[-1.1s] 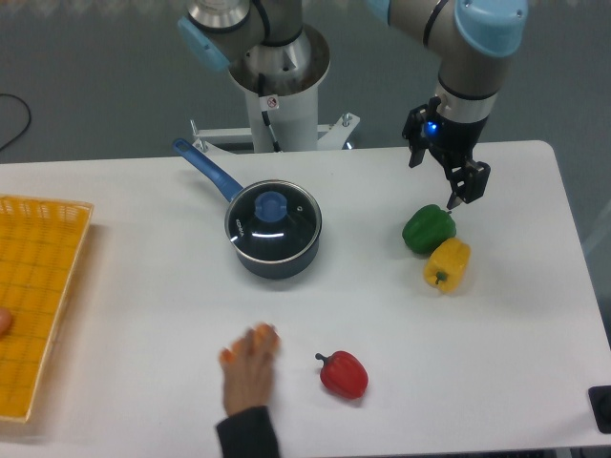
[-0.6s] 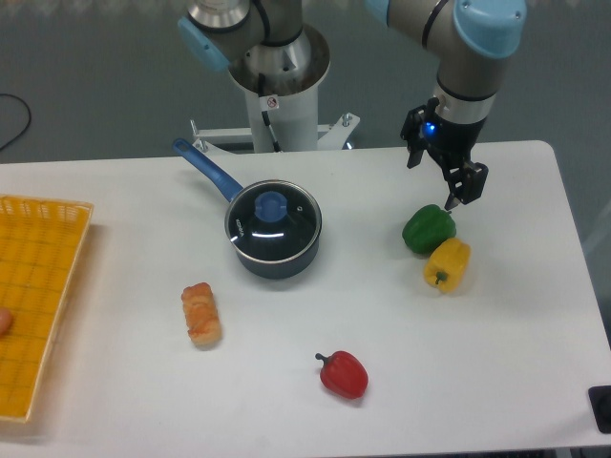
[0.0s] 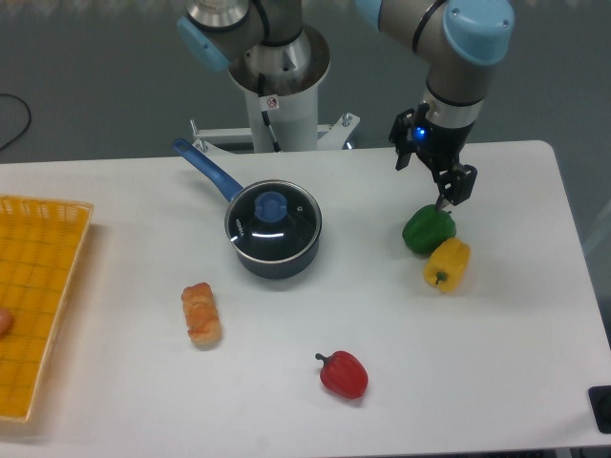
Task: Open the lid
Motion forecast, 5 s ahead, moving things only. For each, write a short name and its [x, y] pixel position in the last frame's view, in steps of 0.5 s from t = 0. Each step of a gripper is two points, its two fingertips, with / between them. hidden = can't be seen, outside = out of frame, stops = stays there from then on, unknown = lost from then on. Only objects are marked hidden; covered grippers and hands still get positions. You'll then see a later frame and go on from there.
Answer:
gripper: [440, 205]/[403, 168] [424, 212]/[383, 178] [373, 224]/[327, 197] [345, 204]/[292, 197] [319, 197]/[267, 196] [302, 207]/[251, 204] [301, 213]/[251, 209] [301, 214]/[252, 209] [296, 214]/[247, 208] stops

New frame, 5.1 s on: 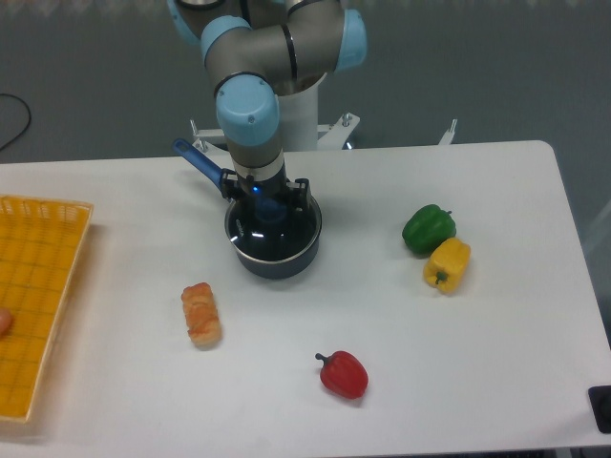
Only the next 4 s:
glass lid with blue knob: [273, 220] [271, 222] [272, 224] [274, 225] [275, 227] [283, 232] [304, 239] [326, 244] [343, 249]
gripper: [292, 212]/[248, 206] [288, 214]/[252, 209] [290, 217]/[255, 212] [293, 219]/[259, 213] [292, 220]/[261, 213] [295, 224]/[265, 217] [322, 234]/[291, 224] [350, 243]/[321, 228] [362, 247]/[334, 230]

